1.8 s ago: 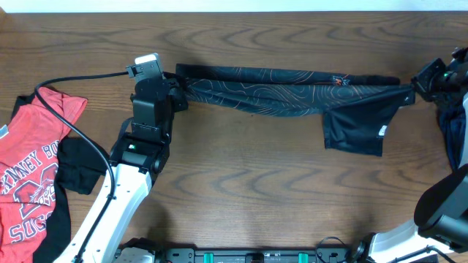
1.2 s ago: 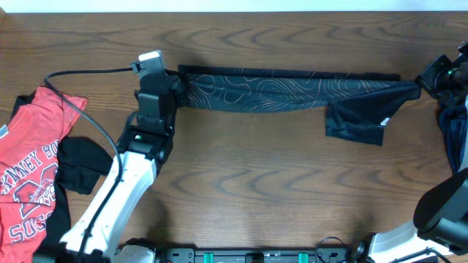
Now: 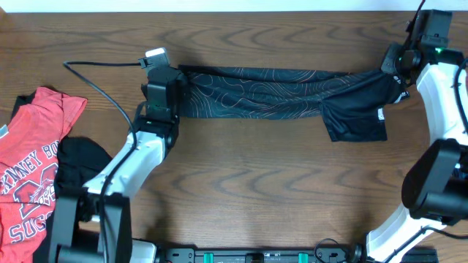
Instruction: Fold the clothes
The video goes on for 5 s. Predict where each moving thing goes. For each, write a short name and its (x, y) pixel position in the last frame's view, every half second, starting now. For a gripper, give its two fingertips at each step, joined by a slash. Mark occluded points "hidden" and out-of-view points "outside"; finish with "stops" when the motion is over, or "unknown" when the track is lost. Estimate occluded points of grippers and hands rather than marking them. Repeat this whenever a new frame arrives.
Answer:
robot's left gripper: (167, 70)/(168, 70) (157, 69)/(158, 69) (158, 72)/(159, 72) (144, 80)/(175, 70) (146, 78)/(178, 71) (153, 97)/(185, 91) (147, 92)/(181, 86) (148, 96)/(181, 89) stops
robot's right gripper: (395, 64)/(395, 64) (407, 69)/(407, 69) (406, 64)/(406, 64) (378, 64)/(404, 80) (383, 49)/(414, 63) (362, 85)/(390, 99) (347, 121)/(372, 136) (346, 132)/(365, 145) (354, 132)/(354, 132) (364, 138)/(382, 155) (364, 137)/(374, 146)

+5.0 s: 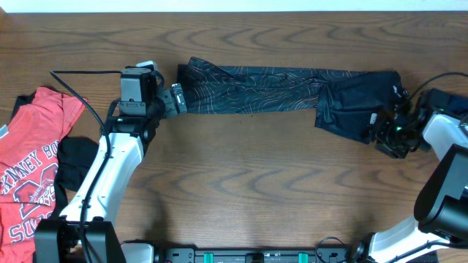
dark patterned shirt: (301, 95) (301, 95) (298, 92) (292, 88) (290, 89) (290, 89) (290, 89) (290, 89) (290, 89) (289, 90) (281, 93)
robot's left gripper: (148, 98)/(181, 92) (148, 101)/(181, 94) (149, 103)/(182, 97) (149, 105)/(182, 99) (149, 106)/(182, 99) (149, 106)/(182, 99) (151, 106)/(184, 100) (168, 109)/(193, 102) (177, 100)/(197, 94) (189, 101)/(191, 100) (177, 109)/(178, 109)
robot's right gripper: (364, 136)/(376, 146) (364, 136)/(364, 136) (355, 104)/(355, 104) (365, 62)/(365, 62) (372, 78)/(372, 78) (358, 91)/(370, 106) (379, 55)/(405, 77) (366, 79)/(395, 95) (360, 80)/(393, 91) (347, 86)/(380, 94) (345, 86)/(379, 95)

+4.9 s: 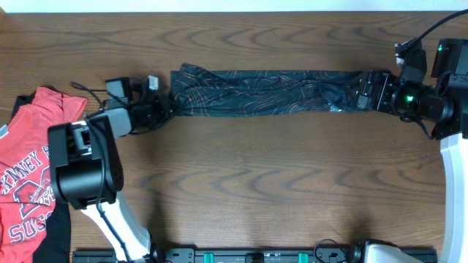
dark patterned shirt: (282, 92) (272, 96) (265, 99) (281, 100) (282, 100) (276, 102) (269, 104) (265, 105) (265, 105) stops
robot's left gripper: (180, 108)/(181, 108) (173, 115)/(174, 115) (163, 110)/(163, 110) (208, 108)/(209, 108) (211, 108)/(212, 108) (193, 113)/(194, 112) (170, 129)/(174, 125) (153, 135)/(168, 116) (147, 129)/(160, 111) (174, 113)/(180, 105) (181, 115)/(182, 114)
robot's right gripper: (345, 87)/(379, 95) (346, 86)/(380, 94) (344, 81)/(377, 90) (343, 81)/(376, 90) (343, 82)/(376, 91) (343, 82)/(375, 92) (343, 82)/(375, 91) (343, 82)/(375, 91) (342, 79)/(374, 88) stops

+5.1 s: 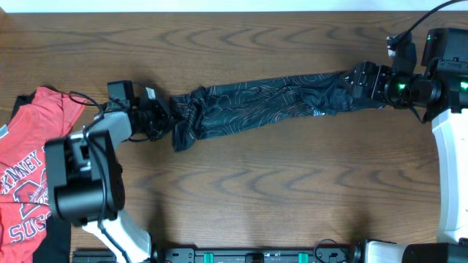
dark patterned shirt: (269, 106) (264, 106) (268, 104) (288, 100) (294, 99) (296, 99) (297, 99) (297, 99) (298, 98) (304, 98) (307, 97)
robot's left gripper: (180, 118)/(180, 117) (167, 111)/(167, 110) (180, 89)/(181, 89) (227, 81)/(227, 81) (260, 87)/(261, 87) (262, 95)/(277, 88) (290, 89)/(303, 85) (253, 95)/(262, 90) (237, 100)/(250, 95) (262, 106)/(275, 103) (273, 97)/(289, 94)
robot's right gripper: (340, 79)/(372, 88) (339, 82)/(370, 91) (339, 83)/(370, 92) (338, 86)/(369, 94) (338, 89)/(369, 97) (338, 90)/(369, 99) (337, 91)/(369, 99) (337, 92)/(369, 100) (337, 93)/(369, 101) stops

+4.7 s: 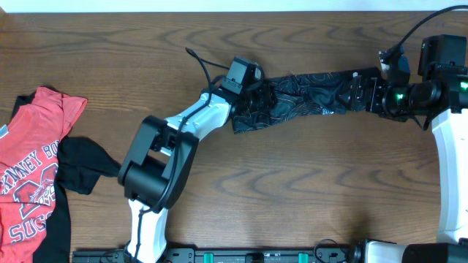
robot's left gripper: (265, 103)/(278, 100) (276, 103)/(292, 101) (246, 93)/(261, 89) (266, 109)/(282, 106) (276, 115)/(292, 114) (291, 126)/(307, 129) (288, 119)/(305, 123) (305, 132)/(322, 139) (260, 111)/(278, 111) (244, 107)/(264, 107) (239, 120)/(259, 119)
robot's right gripper: (337, 97)/(368, 105) (337, 97)/(368, 104) (336, 98)/(368, 106) (336, 98)/(367, 106) (336, 99)/(367, 106) (336, 100)/(367, 107) (336, 100)/(367, 107) (336, 100)/(367, 107) (337, 93)/(368, 101) (375, 77)/(399, 93) (389, 76)/(410, 89)

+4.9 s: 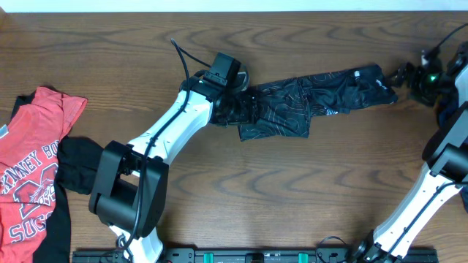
dark patterned shirt: (306, 101) (306, 101) (305, 101) (307, 102) (333, 102) (334, 100) (319, 99) (312, 98) (309, 99) (305, 100) (290, 106)
robot's left gripper: (239, 118)/(260, 118) (238, 115)/(259, 115) (236, 114)/(260, 114) (236, 114)/(260, 115) (227, 110)/(253, 110) (181, 94)/(207, 86) (166, 91)/(194, 80) stops
robot's right gripper: (387, 79)/(408, 93) (379, 72)/(394, 84) (356, 84)/(364, 90) (361, 94)/(361, 94) (394, 93)/(394, 93) (388, 76)/(388, 76) (341, 64)/(341, 64) (334, 55)/(334, 55) (330, 57)/(330, 57) (327, 58)/(327, 58) (284, 87)/(284, 87)

